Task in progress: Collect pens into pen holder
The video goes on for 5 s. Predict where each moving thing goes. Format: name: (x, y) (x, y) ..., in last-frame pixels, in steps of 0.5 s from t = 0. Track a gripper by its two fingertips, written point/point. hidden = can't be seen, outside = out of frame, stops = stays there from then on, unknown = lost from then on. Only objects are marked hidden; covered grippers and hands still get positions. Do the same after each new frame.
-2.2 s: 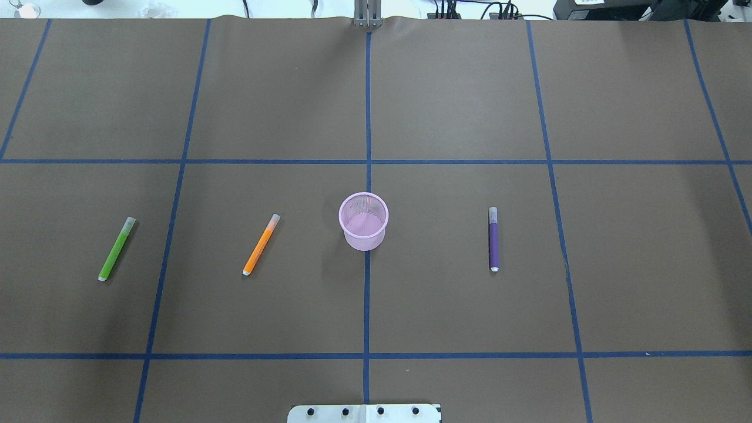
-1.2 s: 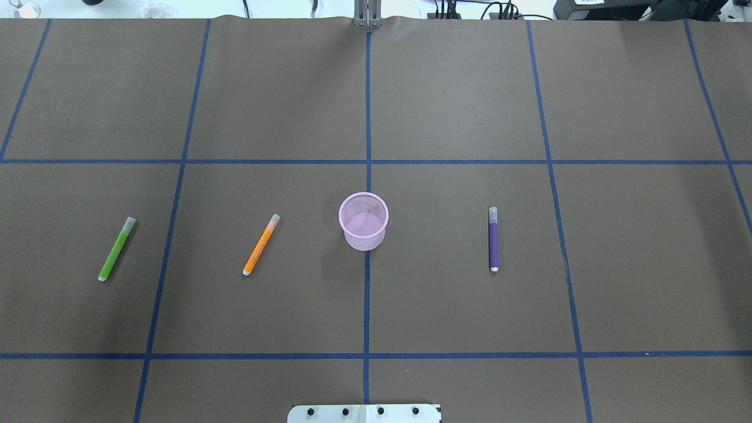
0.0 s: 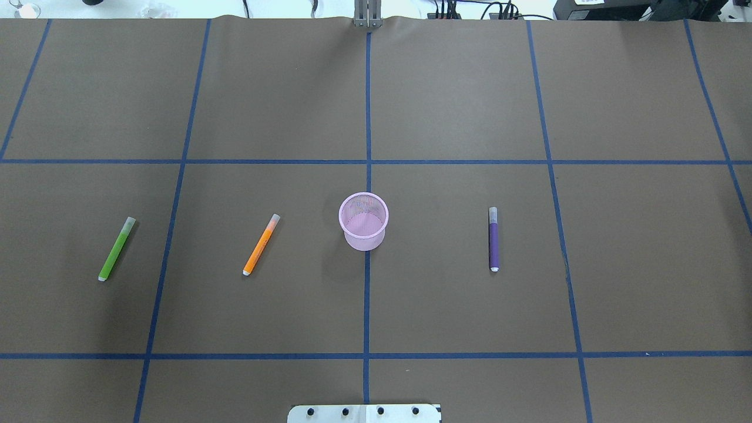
robot's right gripper: outside outside (751, 179)/outside outside outside outside outside outside outside stops

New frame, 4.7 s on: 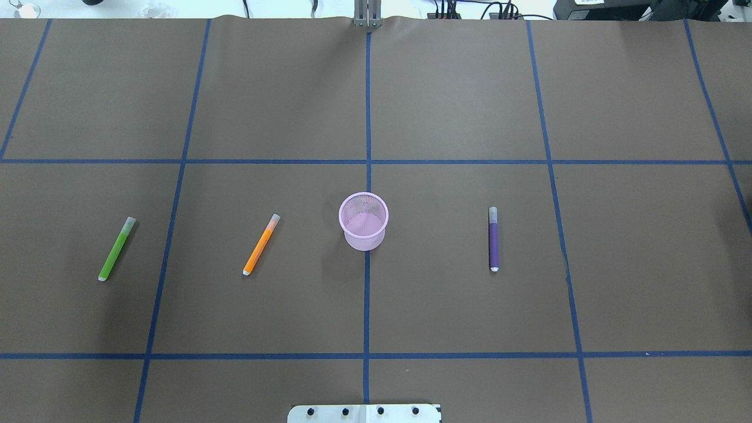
yellow pen: hidden hidden hidden hidden hidden hidden hidden (751, 141) (741, 118) (712, 93) (598, 98)
robot's right gripper: outside outside outside outside outside outside outside outside (735, 103)/(743, 102) (685, 71)/(692, 68) (580, 71)/(587, 68)

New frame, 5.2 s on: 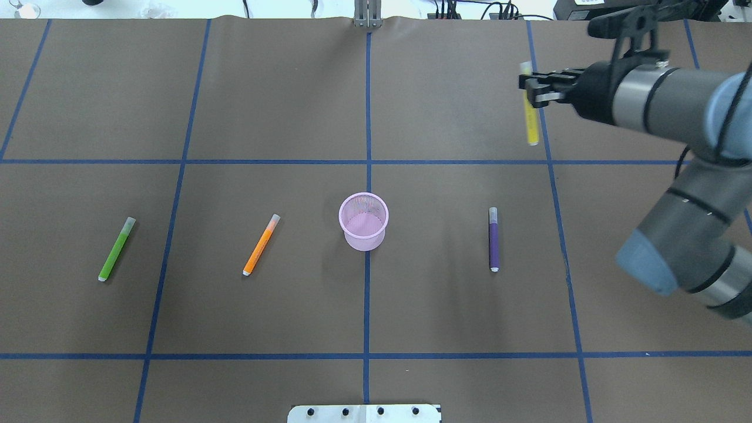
yellow pen: (530, 103) (426, 149) (383, 170) (366, 187) (365, 213) stops
robot's left gripper: outside outside/(18, 121) outside/(27, 124) outside/(29, 125) outside/(29, 125) (14, 115)/(50, 131) (61, 157)/(101, 170) (91, 199)/(128, 211) (106, 215)/(137, 226) (119, 223)/(136, 229) (122, 225)/(134, 229)
robot's right gripper: (524, 81)/(532, 78) (406, 132)/(414, 130) (366, 155)/(375, 152) (352, 170)/(360, 167) (335, 177)/(367, 169) (344, 154)/(390, 145) (431, 109)/(476, 104) (540, 85)/(582, 76) (594, 87)/(635, 73) (609, 93)/(649, 77) (613, 94)/(653, 79)

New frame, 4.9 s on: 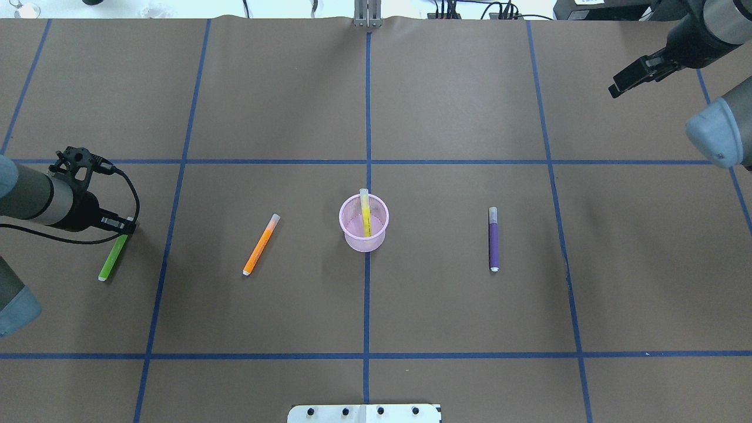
green pen: (116, 249) (116, 249) (117, 246) (148, 221) (218, 175) (293, 147) (323, 165) (354, 183) (362, 215) stops
robot's left gripper: (122, 224)/(134, 229) (123, 226)/(135, 231) (128, 227)/(134, 230) (158, 201)/(165, 204) (228, 145)/(234, 148) (303, 119)/(309, 123) (354, 145)/(360, 149) (360, 157)/(366, 162) (351, 161)/(378, 182) (318, 162)/(350, 185) (246, 155)/(284, 176)
robot's right gripper: (613, 94)/(653, 79) (613, 95)/(653, 79) (614, 94)/(654, 79) (623, 99)/(663, 83) (625, 99)/(665, 83) (625, 97)/(664, 81) (623, 96)/(663, 80) (623, 96)/(662, 79) (620, 94)/(661, 78) (588, 89)/(632, 80) (543, 103)/(590, 100)

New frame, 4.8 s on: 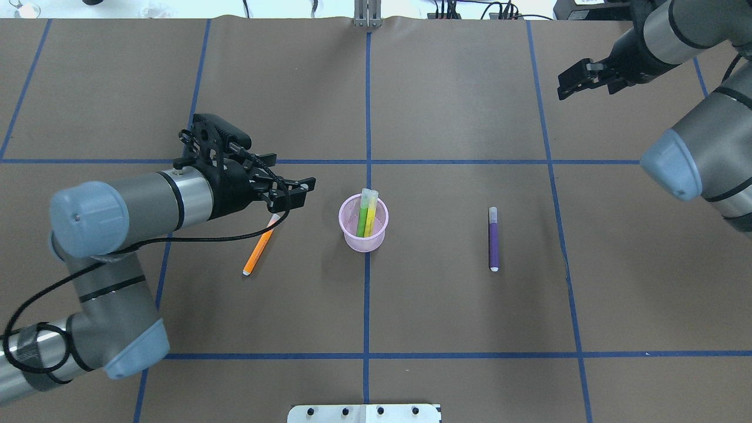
purple pen: (493, 240) (493, 240) (493, 240) (493, 240) (493, 240) (493, 240) (493, 239) (491, 236) (483, 204) (453, 172) (414, 172)
robot's left gripper: (277, 158)/(313, 181) (186, 144)/(227, 162) (123, 150)/(165, 162) (111, 147)/(154, 158) (112, 145)/(155, 156) (111, 143)/(155, 155) (111, 143)/(154, 154) (110, 143)/(153, 154) (109, 144)/(152, 155) (112, 147)/(155, 158) (114, 148)/(157, 158)
robot's right gripper: (561, 95)/(607, 90) (511, 124)/(558, 126) (495, 162)/(540, 168) (483, 201)/(524, 207) (478, 223)/(511, 227) (480, 227)/(503, 230) (483, 229)/(500, 231) (486, 228)/(494, 228) (479, 195)/(487, 196) (452, 155)/(461, 156) (409, 160)/(418, 161)

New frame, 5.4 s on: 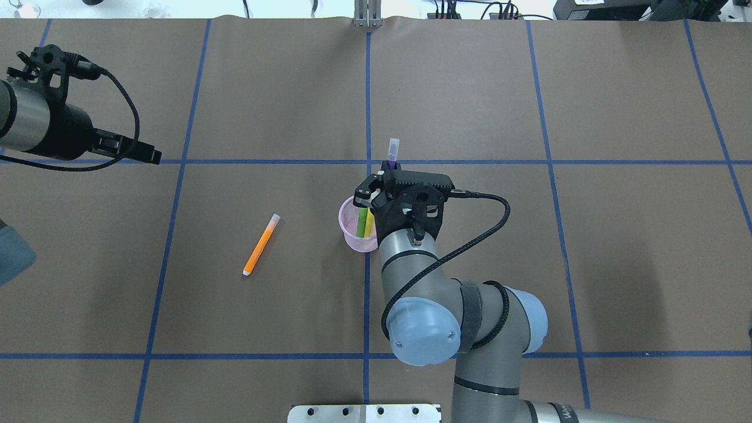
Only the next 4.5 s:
purple pen: (390, 175) (378, 180) hidden hidden hidden (375, 219) stops
robot's left gripper: (116, 148)/(159, 158) (117, 147)/(160, 157) (120, 146)/(163, 156) (170, 153)/(210, 166) (208, 183)/(248, 195) (241, 212)/(280, 224) (255, 219)/(285, 229) (261, 222)/(281, 230) (266, 226)/(276, 229) (270, 225)/(277, 228)
robot's right gripper: (386, 165)/(395, 166) (372, 171)/(382, 172) (354, 170)/(397, 174) (373, 138)/(421, 146) (452, 98)/(500, 105) (527, 78)/(574, 80) (581, 73)/(626, 70) (601, 72)/(646, 67) stops

